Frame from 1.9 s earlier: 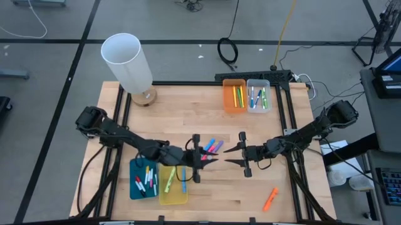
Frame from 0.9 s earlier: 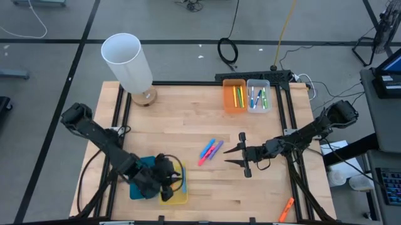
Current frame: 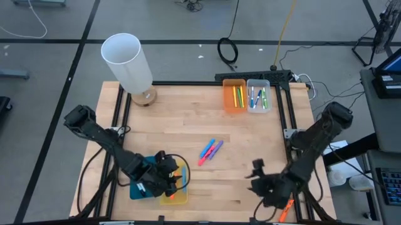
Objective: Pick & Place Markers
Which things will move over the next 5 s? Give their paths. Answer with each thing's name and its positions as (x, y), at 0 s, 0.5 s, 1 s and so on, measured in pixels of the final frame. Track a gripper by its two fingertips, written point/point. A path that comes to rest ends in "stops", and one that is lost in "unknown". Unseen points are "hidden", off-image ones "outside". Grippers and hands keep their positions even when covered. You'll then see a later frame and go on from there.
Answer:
orange marker: (286, 210) hidden hidden hidden hidden (255, 187) (246, 168) (241, 152) (239, 146) (237, 146) (224, 148)
robot's left gripper: (180, 168)/(183, 176) (183, 162)/(186, 170) (185, 155)/(187, 164) (186, 155)/(187, 164) (187, 155)/(189, 163) (190, 154)/(192, 162) (191, 154)/(193, 162) (193, 156)/(195, 164) (195, 155)/(196, 164) (195, 153)/(197, 162) (197, 149)/(198, 157)
robot's right gripper: (247, 187)/(245, 178) (283, 214)/(284, 208) (299, 223)/(299, 223) (285, 212)/(285, 212) (267, 200)/(267, 200) (251, 187)/(251, 187) (234, 178)/(234, 178) (246, 153)/(245, 146) (242, 148)/(241, 140) (246, 147)/(246, 146) (226, 149)/(226, 147)

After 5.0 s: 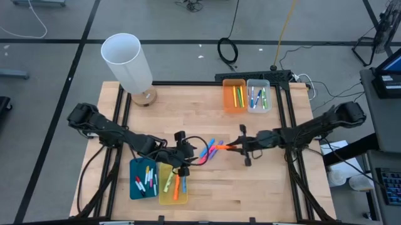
orange marker: (224, 148) (227, 150) (218, 155) (212, 159) (211, 161) (210, 161) (207, 164) (188, 172) (173, 179) (172, 181) (171, 182)
robot's left gripper: (197, 149)/(198, 157) (210, 144)/(211, 153) (211, 156)/(209, 166) (212, 153)/(211, 163) (220, 160)/(218, 170) (220, 161)/(218, 170) (217, 166)/(217, 169) (188, 169)/(188, 171) (179, 175)/(180, 180) (182, 165)/(184, 175) (190, 145)/(191, 158)
robot's right gripper: (226, 149)/(226, 147) (227, 152)/(227, 150) (221, 154)/(221, 152) (212, 160)/(212, 158) (212, 161)/(211, 159) (212, 162)/(212, 159) (211, 162)/(210, 156) (211, 153)/(212, 144) (211, 150)/(212, 142) (218, 151)/(218, 143) (219, 154)/(218, 146)

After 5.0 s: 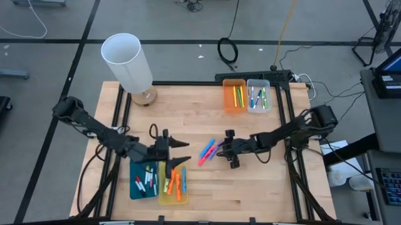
purple marker: (216, 150) (216, 151) (222, 150) (226, 149) (228, 151) (228, 151) (228, 151) (214, 156) (201, 163) (189, 171) (176, 179)
pink marker: (207, 155) (203, 153) (191, 139) (183, 128) (176, 119) (171, 113) (167, 108) (167, 108) (171, 112) (174, 116) (177, 119)
blue marker: (207, 148) (204, 146) (192, 133) (183, 122) (174, 112) (169, 106) (164, 100) stops
robot's left gripper: (190, 145)/(191, 158) (190, 142)/(193, 154) (191, 139)/(193, 151) (197, 138)/(199, 149) (210, 149)/(210, 161) (229, 148)/(228, 159) (231, 148)/(231, 155) (222, 156)/(222, 159) (181, 175)/(182, 178) (179, 170)/(182, 179) (173, 127)/(179, 135)
robot's right gripper: (219, 154)/(218, 146) (220, 153)/(219, 148) (221, 151)/(221, 149) (222, 150)/(222, 148) (228, 152)/(227, 150) (228, 153)/(228, 151) (228, 153)/(227, 151) (226, 158)/(225, 148) (225, 154)/(225, 144) (225, 154)/(225, 145) (224, 149)/(224, 140)

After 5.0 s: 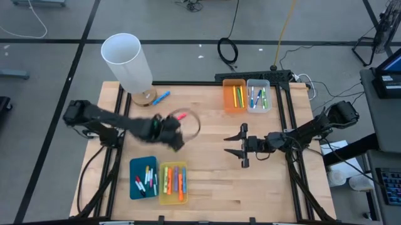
pink marker: (177, 119) (181, 126) (185, 132) (192, 139) (198, 147) (200, 147) (199, 144) (188, 156) (172, 180) (171, 187) (173, 189)
blue marker: (161, 98) (161, 98) (161, 98) (161, 98) (161, 98) (161, 98) (163, 100) (165, 102) (168, 105) (172, 109) (176, 114)
robot's left gripper: (173, 127)/(179, 135) (180, 116)/(185, 123) (178, 121)/(183, 128) (183, 123)/(188, 130) (192, 138)/(196, 147) (195, 145)/(199, 153) (195, 146)/(196, 148) (186, 154)/(187, 156) (164, 187)/(164, 190) (168, 180)/(172, 182) (172, 176)/(177, 183)

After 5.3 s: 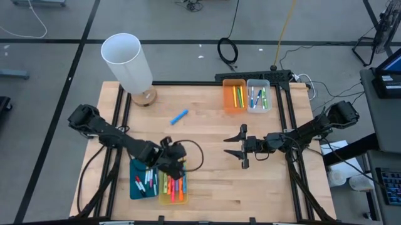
blue marker: (179, 117) (184, 122) (187, 126) (205, 137) (205, 137) (199, 146) (190, 161) (182, 176) (178, 184) stops
robot's left gripper: (183, 154)/(186, 161) (190, 130)/(193, 135) (191, 123)/(193, 128) (194, 139)/(196, 144) (194, 140)/(195, 144) (197, 143)/(198, 145) (175, 164)/(176, 166) (166, 182)/(169, 184) (175, 194)/(176, 202) (168, 161)/(164, 169) (153, 138)/(150, 146)
robot's right gripper: (223, 150)/(223, 141) (223, 150)/(223, 141) (223, 150)/(223, 141) (223, 150)/(223, 141) (223, 150)/(223, 141) (223, 150)/(223, 141) (223, 150)/(223, 141) (224, 150)/(223, 142) (235, 162)/(233, 153) (259, 155)/(256, 146) (265, 152)/(262, 143)

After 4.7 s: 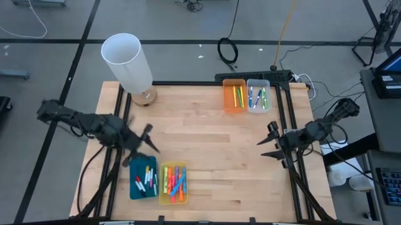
robot's left gripper: (161, 154)/(156, 161) (151, 138)/(148, 146) (154, 134)/(151, 142) stops
robot's right gripper: (262, 153)/(259, 144) (265, 152)/(262, 143) (262, 155)/(259, 147) (262, 163)/(258, 155) stops

